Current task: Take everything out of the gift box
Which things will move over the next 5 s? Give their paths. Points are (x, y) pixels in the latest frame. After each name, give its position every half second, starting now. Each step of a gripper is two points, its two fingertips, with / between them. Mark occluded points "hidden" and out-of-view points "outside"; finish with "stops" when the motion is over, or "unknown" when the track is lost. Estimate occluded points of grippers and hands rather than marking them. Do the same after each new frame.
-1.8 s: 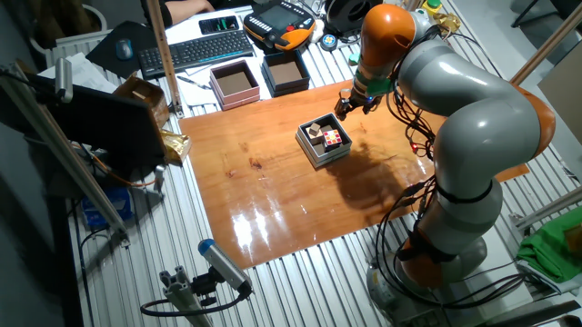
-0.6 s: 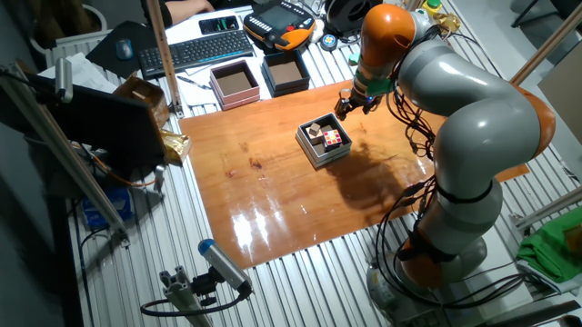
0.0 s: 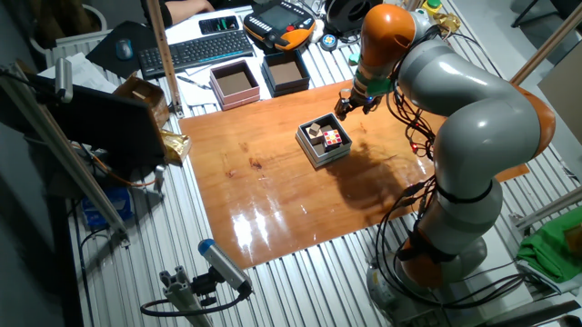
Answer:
gripper: (340, 118)/(363, 112) (340, 118)/(363, 112) (343, 119)/(358, 113) (349, 119)/(353, 116) (351, 117)/(351, 117) (351, 117)/(351, 117) (351, 118)/(351, 118) (348, 116)/(348, 116) (327, 111)/(331, 109) (316, 113)/(323, 109) (311, 121)/(319, 115)

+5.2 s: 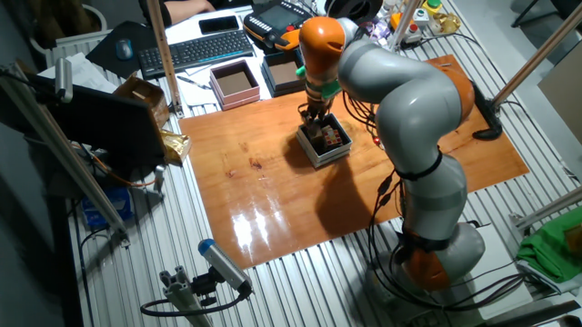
small wooden cube: (315, 130) (315, 130) (316, 129) (321, 124) (333, 120) (341, 118) (352, 133) (359, 144) stops
gripper: (310, 125)/(318, 119) (308, 129)/(318, 122) (308, 130)/(317, 124) (315, 123)/(320, 119) (330, 114)/(336, 109) (341, 115)/(347, 110) (337, 115)/(348, 107) (325, 114)/(336, 108) (321, 121)/(332, 116) (323, 131)/(335, 125) (322, 136)/(337, 130)

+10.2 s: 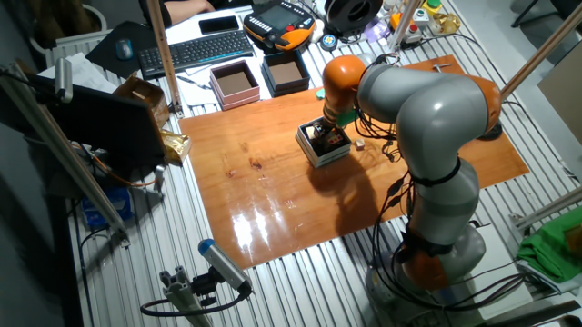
Rubik's cube: (334, 139) (334, 139) (334, 139) (334, 139) (334, 139) (333, 139) (333, 137) (335, 130) (342, 124) (346, 124) (347, 124)
gripper: (320, 137)/(335, 129) (320, 140)/(335, 132) (322, 137)/(337, 129) (322, 139)/(336, 131) (322, 141)/(337, 133) (322, 142)/(336, 135) (323, 140)/(335, 133) (325, 134)/(338, 127) (335, 122)/(348, 114) (340, 120)/(354, 111) (337, 120)/(352, 110)

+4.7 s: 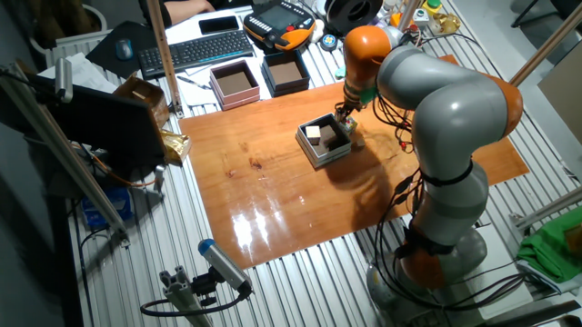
gripper: (340, 121)/(355, 110) (331, 117)/(345, 109) (319, 122)/(333, 114) (313, 126)/(328, 120) (308, 130)/(325, 125) (305, 131)/(323, 127) (303, 132)/(322, 128) (305, 134)/(323, 129) (309, 133)/(326, 128) stops

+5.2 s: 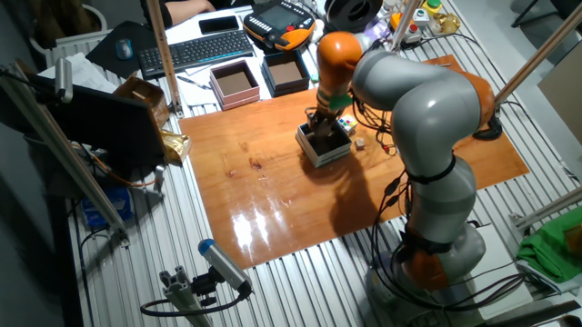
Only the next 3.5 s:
large wooden block: (322, 128) (330, 126) (340, 122) (348, 120) stops
gripper: (314, 128)/(327, 123) (327, 117)/(339, 112) (337, 114)/(349, 107) (340, 117)/(352, 111) (343, 119)/(354, 112) (340, 119)/(355, 110) (330, 110)/(342, 104) (327, 108)/(329, 107)

